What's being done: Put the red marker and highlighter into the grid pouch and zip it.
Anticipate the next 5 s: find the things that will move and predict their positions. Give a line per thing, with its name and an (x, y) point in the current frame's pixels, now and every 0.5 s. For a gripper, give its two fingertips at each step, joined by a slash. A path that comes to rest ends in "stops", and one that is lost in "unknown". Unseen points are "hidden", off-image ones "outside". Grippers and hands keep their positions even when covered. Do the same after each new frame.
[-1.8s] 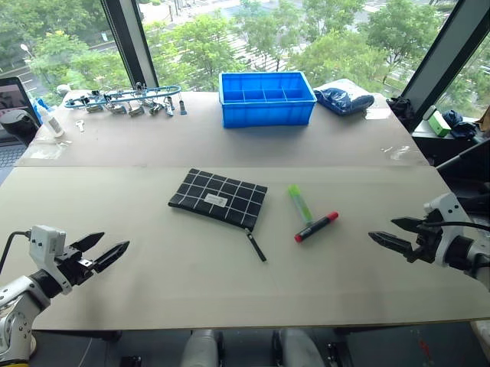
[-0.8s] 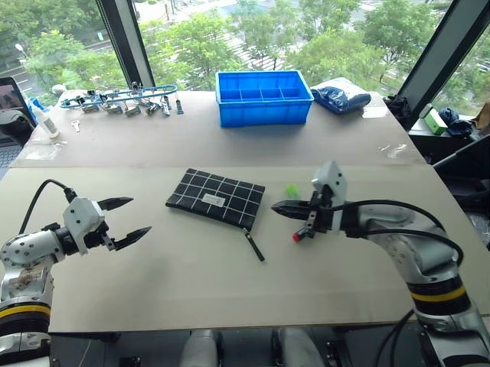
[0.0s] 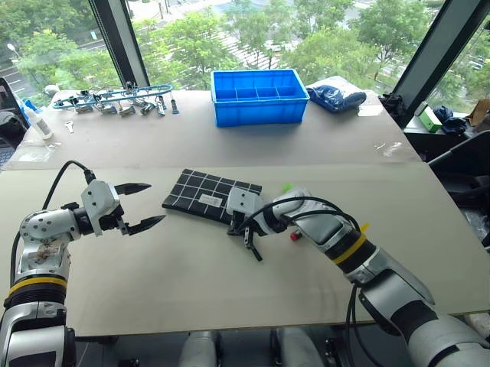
black grid pouch: (214, 198) (216, 196) (216, 196) (216, 196) (216, 196) (218, 196) (219, 196) (221, 192) (223, 187) (230, 176) (235, 176)
left gripper: (152, 186)/(166, 216) (155, 186)/(170, 215) (160, 189)/(174, 218) (167, 201)/(176, 232) (172, 201)/(180, 233) (184, 196)/(191, 229) (193, 198)/(199, 224) (197, 204)/(200, 214) (197, 203)/(198, 206) (202, 190)/(203, 193) (208, 191)/(209, 194)
right gripper: (229, 231)/(227, 233) (260, 202)/(258, 205) (252, 187)/(250, 189) (251, 190)/(249, 192) (251, 191)/(249, 193) (251, 192)/(250, 194) (252, 193)/(250, 195) (254, 192)/(252, 194) (256, 165)/(254, 168) (276, 172)/(263, 180) (284, 182)/(266, 194)

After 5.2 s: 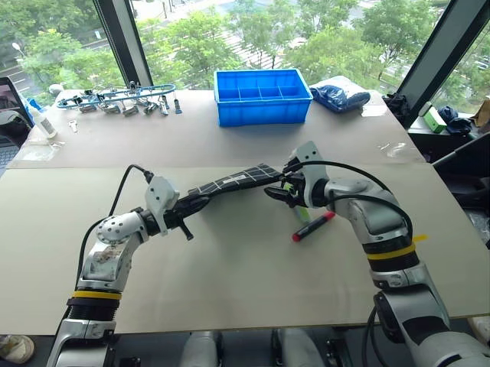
black grid pouch: (236, 180) (234, 180) (233, 180) (232, 179) (231, 178) (233, 178) (237, 200) (233, 200) (229, 199) stops
left gripper: (209, 196)/(211, 200) (208, 196)/(210, 199) (209, 195)/(211, 198) (210, 194)/(212, 197) (212, 193)/(213, 196) (214, 193)/(215, 196) (205, 212)/(207, 215) (200, 214)/(202, 217) (197, 212)/(198, 215) (197, 210)/(198, 213) (199, 207)/(200, 211)
right gripper: (280, 178)/(264, 190) (277, 180)/(260, 193) (267, 184)/(264, 187) (261, 185)/(257, 189) (254, 191)/(246, 198) (253, 195)/(243, 205) (321, 209)/(318, 229) (324, 211)/(326, 230) (319, 213)/(323, 231) (325, 224)/(327, 233) (324, 216)/(325, 224)

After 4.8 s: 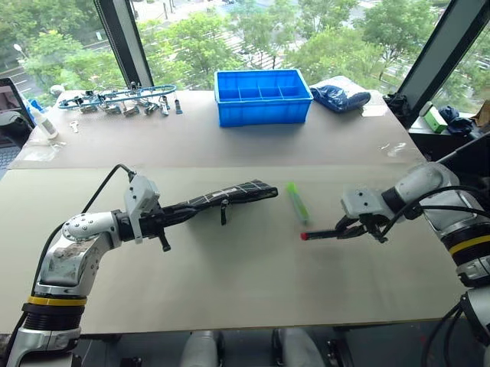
red and black marker: (328, 234) (298, 198) (290, 192) (288, 194) (286, 196) hidden hidden (232, 195) hidden hidden hidden
left gripper: (198, 208)/(199, 211) (201, 207)/(202, 210) (203, 206)/(204, 209) (204, 206)/(206, 209) (206, 206)/(207, 209) (207, 206)/(208, 209) stops
right gripper: (335, 229)/(337, 238) (307, 195)/(307, 202) (299, 190)/(299, 196) (296, 192)/(296, 198) (294, 193)/(294, 200) (278, 191)/(278, 198) (260, 190)/(260, 199) (248, 179)/(248, 203) (275, 185)/(270, 203) (302, 192)/(292, 204) (294, 199)/(290, 209)

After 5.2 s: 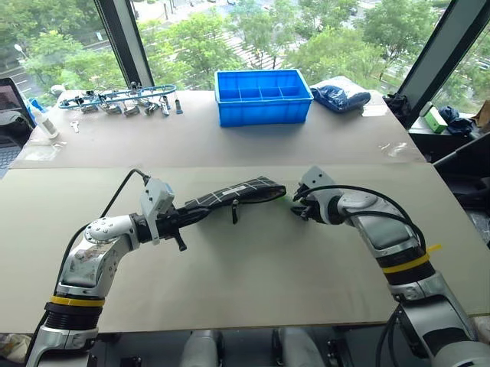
black grid pouch: (237, 193) (236, 192) (238, 194) (238, 194) (237, 194) (235, 195) (240, 193) (242, 196) (240, 196) (240, 196) (247, 199)
green highlighter: (302, 206) (321, 155) (291, 192) (278, 197) (259, 198) (242, 199) hidden hidden hidden hidden hidden
left gripper: (210, 208)/(211, 211) (209, 207)/(211, 210) (212, 207)/(213, 210) (214, 209)/(215, 212) (216, 210)/(217, 213) (216, 209)/(217, 212) (218, 209)/(220, 212) (216, 207)/(217, 210) (217, 207)/(218, 210) stops
right gripper: (293, 200)/(291, 209) (326, 154)/(322, 164) (299, 186)/(298, 199) (283, 191)/(282, 203) (257, 191)/(258, 203) (248, 183)/(248, 207) (286, 144)/(278, 176) (263, 223)/(253, 240) (238, 206)/(225, 220) (236, 209)/(233, 213) (280, 213)/(277, 216)

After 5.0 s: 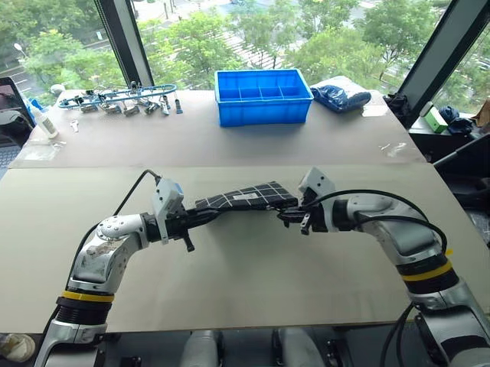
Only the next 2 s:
black grid pouch: (247, 199) (250, 198) (245, 204) (241, 210) (240, 212)
left gripper: (220, 209)/(221, 213) (223, 209)/(224, 213) (215, 207)/(221, 218) (208, 204)/(217, 223) (197, 204)/(207, 225)
right gripper: (280, 213)/(277, 216) (309, 206)/(305, 209) (327, 203)/(320, 211) (346, 201)/(335, 213) (354, 199)/(341, 213)

